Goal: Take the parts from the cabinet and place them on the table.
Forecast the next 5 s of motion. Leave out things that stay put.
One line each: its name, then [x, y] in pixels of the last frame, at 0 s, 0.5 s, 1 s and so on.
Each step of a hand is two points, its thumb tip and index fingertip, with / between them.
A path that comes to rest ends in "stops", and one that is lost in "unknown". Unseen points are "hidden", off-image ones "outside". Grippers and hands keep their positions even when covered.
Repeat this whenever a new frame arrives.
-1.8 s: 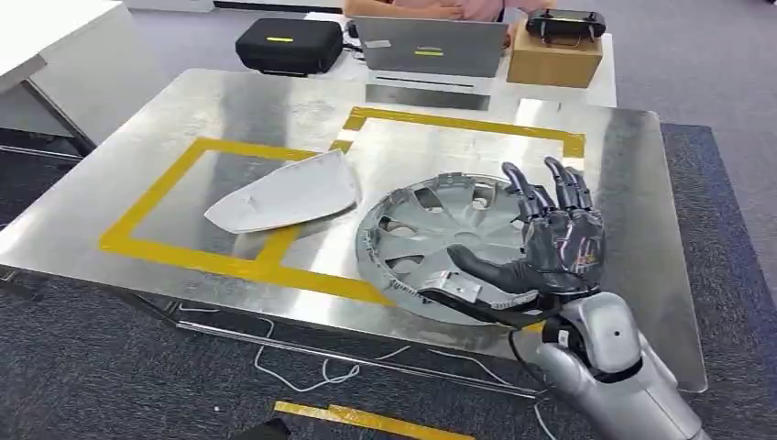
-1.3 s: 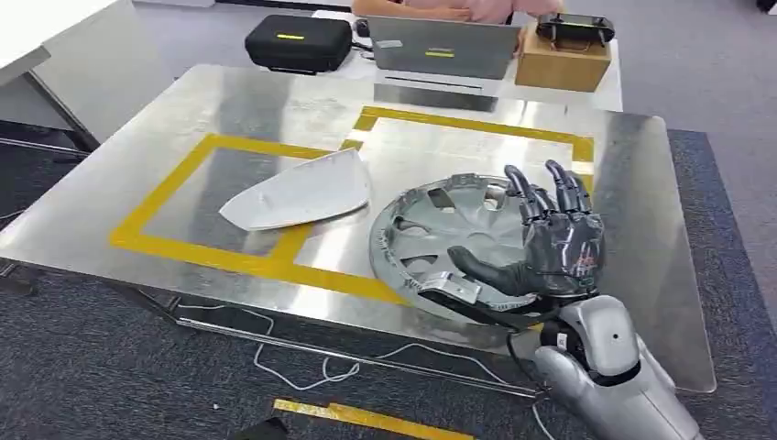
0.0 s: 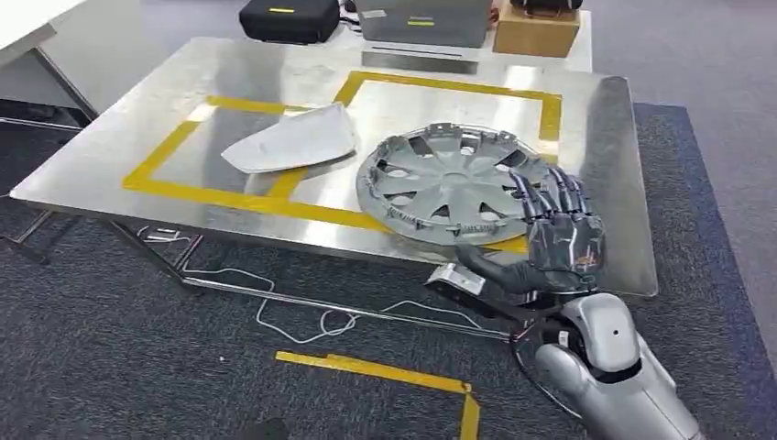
right five-fingered robot hand: [460, 243]/[512, 173] [473, 248]/[528, 181] [486, 253]/[544, 190] [544, 291]/[597, 230] [619, 344]/[663, 282] outside outside outside outside outside outside

